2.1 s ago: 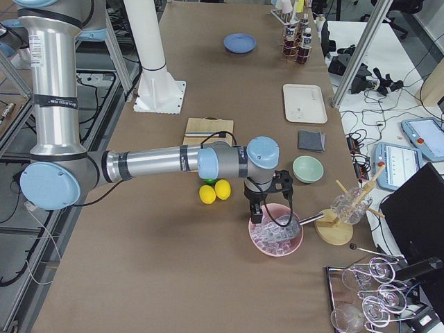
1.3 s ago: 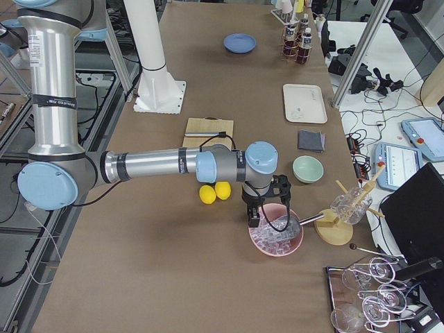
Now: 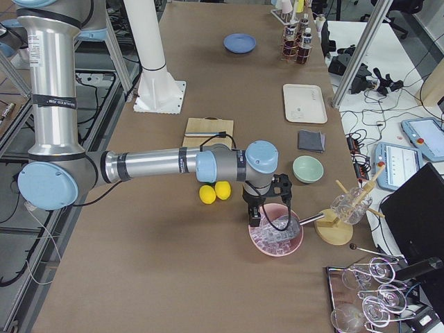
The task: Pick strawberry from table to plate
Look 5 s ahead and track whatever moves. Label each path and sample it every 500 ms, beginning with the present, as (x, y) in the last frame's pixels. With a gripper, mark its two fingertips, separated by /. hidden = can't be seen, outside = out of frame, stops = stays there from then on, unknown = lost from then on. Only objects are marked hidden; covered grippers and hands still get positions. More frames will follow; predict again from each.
robot's left gripper: outside outside outside outside outside outside outside outside outside outside/(261, 0) (262, 1)/(260, 7)
robot's right gripper: (250, 199)/(252, 223) (252, 197)/(255, 221) (253, 197)/(256, 220) (254, 196)/(257, 219) (255, 195)/(258, 218) (256, 194)/(259, 217) (256, 194)/(259, 217) (257, 192)/(260, 216) (263, 181)/(268, 204) (272, 157)/(277, 178) (270, 139)/(276, 158)

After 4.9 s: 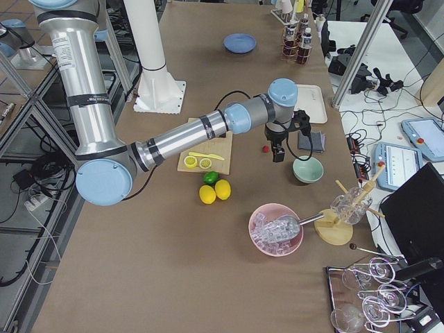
blue plate: (239, 43) (239, 43) (239, 43) (240, 43) (243, 44) (244, 42) (244, 40) (254, 46) (250, 60) (241, 76) (234, 90)
robot's left gripper: outside/(261, 5) (258, 12)/(257, 16) (253, 27)/(252, 30) (249, 33)/(248, 36) (246, 36)/(246, 37) (244, 37)/(244, 37) (244, 35)/(244, 35) (256, 40)/(256, 40) (252, 52)/(252, 52) (243, 67)/(243, 67) (233, 79)/(233, 79)
robot's right gripper: (270, 141)/(276, 161) (272, 135)/(276, 154) (273, 134)/(275, 152) (273, 134)/(274, 152) (273, 134)/(274, 152) (274, 133)/(275, 151) (275, 132)/(276, 150) (274, 130)/(275, 148) (268, 129)/(269, 145) (265, 136)/(267, 151) (264, 142)/(266, 157)

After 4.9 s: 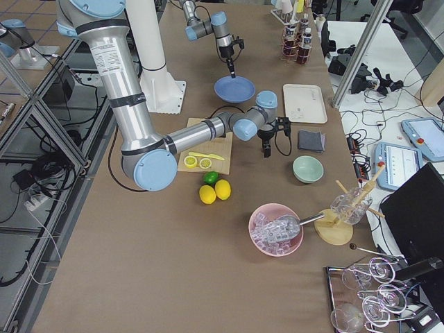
blue plate: (234, 89) (232, 93) (230, 98) stops
robot's left gripper: (234, 77)/(234, 77) (231, 82)/(231, 82) (229, 82)/(229, 83) (233, 76)/(234, 81) (235, 74)/(236, 79) (237, 73)/(239, 78) (247, 65)/(249, 71) (256, 56)/(257, 62) (258, 51)/(258, 58) (259, 42)/(257, 48) (260, 30)/(257, 36)
robot's right gripper: (264, 142)/(266, 157) (262, 139)/(263, 153) (262, 138)/(264, 152) (264, 139)/(265, 153) (266, 141)/(267, 154) (266, 147)/(267, 154) (270, 144)/(271, 149) (272, 133)/(272, 138) (267, 117)/(268, 122) (259, 101)/(259, 106) (246, 93)/(245, 97)

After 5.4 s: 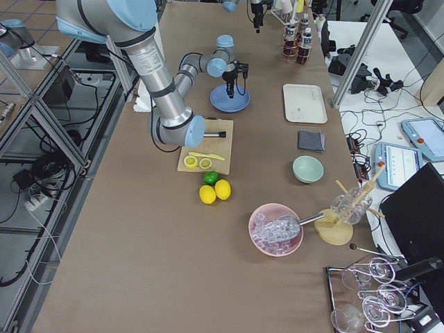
robot's left gripper: (261, 27)/(257, 33) (262, 25)/(259, 32) (260, 25)/(258, 31) (260, 24)/(257, 30) (259, 17)/(255, 23) (259, 6)/(255, 13) outside/(257, 4) stops
robot's right gripper: (233, 94)/(232, 98) (228, 96)/(227, 100) (229, 97)/(229, 100) (230, 90)/(229, 98) (239, 92)/(237, 103) (249, 122)/(250, 136) (250, 152)/(254, 169) (252, 188)/(257, 209) (249, 215)/(252, 239) (251, 214)/(253, 238) (252, 212)/(254, 237)

